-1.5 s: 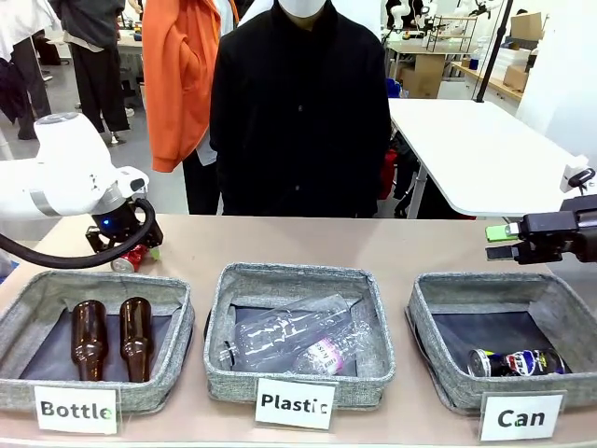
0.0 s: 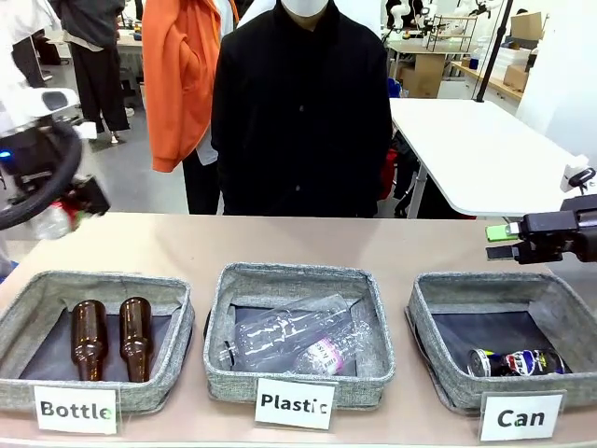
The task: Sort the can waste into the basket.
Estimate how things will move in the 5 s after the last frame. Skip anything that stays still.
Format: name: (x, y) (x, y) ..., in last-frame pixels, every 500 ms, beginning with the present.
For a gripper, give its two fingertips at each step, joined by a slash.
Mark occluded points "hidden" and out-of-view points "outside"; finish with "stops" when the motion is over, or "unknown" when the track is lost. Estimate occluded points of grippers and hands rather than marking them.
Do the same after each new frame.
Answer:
crushed red can: (60, 214) (49, 223) (110, 191) (342, 161) (465, 205) (486, 263) (492, 287) (477, 318) (474, 340) stops
robot's left gripper: (85, 239)/(85, 239) (71, 253)/(71, 253) (120, 222)/(120, 222) (348, 178)/(348, 178) (471, 231)/(471, 231) (488, 326)/(488, 326) (491, 308)/(484, 283) (492, 318)/(481, 282) (482, 303)/(470, 271) (423, 218)/(409, 200) (304, 168)/(283, 160)
robot's right gripper: (487, 256)/(487, 235) (487, 256)/(487, 235) (501, 241)/(503, 219) outside outside outside outside outside outside outside (511, 230)/(497, 216)

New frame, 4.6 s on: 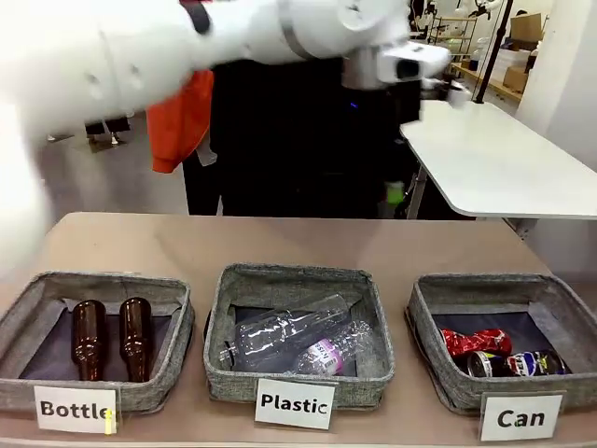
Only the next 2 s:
robot's left gripper: (400, 203)/(387, 186) (275, 171)/(252, 167) (152, 190)/(149, 213) (128, 184)/(135, 211) (132, 180)/(138, 207)
robot's right gripper: outside (491, 233)/(476, 218) (447, 244)/(437, 205) (458, 235)/(453, 191) (453, 239)/(447, 195)

